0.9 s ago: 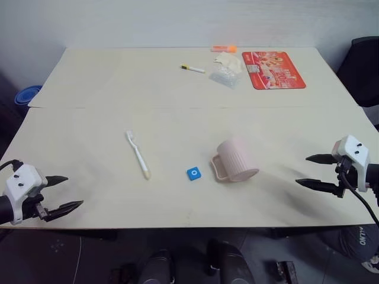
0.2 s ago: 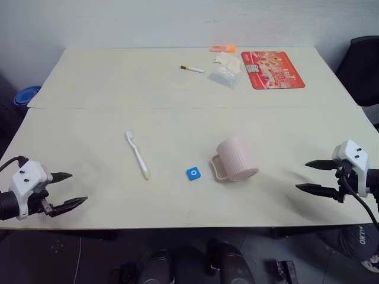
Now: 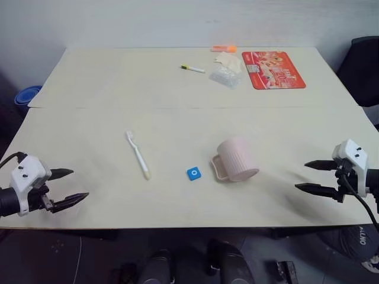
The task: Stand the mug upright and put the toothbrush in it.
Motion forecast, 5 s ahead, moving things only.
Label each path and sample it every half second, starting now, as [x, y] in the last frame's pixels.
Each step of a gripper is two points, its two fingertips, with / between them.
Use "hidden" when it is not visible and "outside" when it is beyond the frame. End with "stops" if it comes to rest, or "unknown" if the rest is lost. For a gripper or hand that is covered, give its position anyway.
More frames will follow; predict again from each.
blue letter block: [194, 173] [194, 173] [194, 173] [197, 173] [175, 145] [99, 148] [84, 162] [84, 165] hidden hidden hidden
pink ribbed mug: [236, 160] [236, 160] [236, 160] [236, 160] [236, 160] [236, 160] [236, 159] [252, 159] [262, 158] [273, 158] [258, 143]
left gripper: [74, 171]/[89, 193] [152, 160]/[157, 187] [187, 163]/[195, 187] [199, 167]/[205, 179] [179, 141]/[185, 150] [104, 145]/[112, 148] [75, 157]/[95, 161] [90, 135]/[109, 153] [135, 146]/[144, 175] [158, 155]/[164, 187] [162, 150]/[168, 181]
right gripper: [304, 164]/[294, 185] [273, 163]/[273, 198] [260, 161]/[258, 198] [259, 160]/[255, 196] [250, 155]/[244, 189] [224, 153]/[217, 181] [217, 156]/[207, 179] [231, 156]/[218, 169] [235, 158]/[224, 164] [236, 162]/[229, 165] [227, 148]/[221, 151]

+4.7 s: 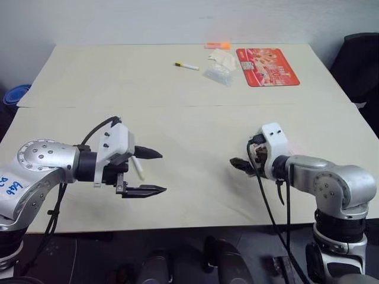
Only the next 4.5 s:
pink ribbed mug: [273, 152] [248, 137] [224, 121] [201, 139] [206, 140] [211, 140] stops
white toothbrush: [133, 156] [133, 156] [133, 156] [133, 156] [133, 156] [138, 155] [138, 155] [145, 139] [166, 60] [217, 92]
left gripper: [163, 157]/[167, 189] [162, 146]/[168, 176] [160, 135]/[170, 164] [160, 133]/[169, 163] [152, 141]/[162, 167] [113, 132]/[138, 136] [130, 133]/[152, 140] [141, 123]/[150, 126] [162, 50]/[168, 53] [217, 82]/[222, 85]
right gripper: [235, 158]/[229, 160] [222, 141]/[216, 144] [209, 125]/[202, 128] [189, 141]/[182, 144] [206, 157]/[196, 175] [232, 132]/[222, 165] [224, 118]/[212, 151] [228, 118]/[214, 150] [237, 120]/[224, 150] [243, 118]/[226, 144]

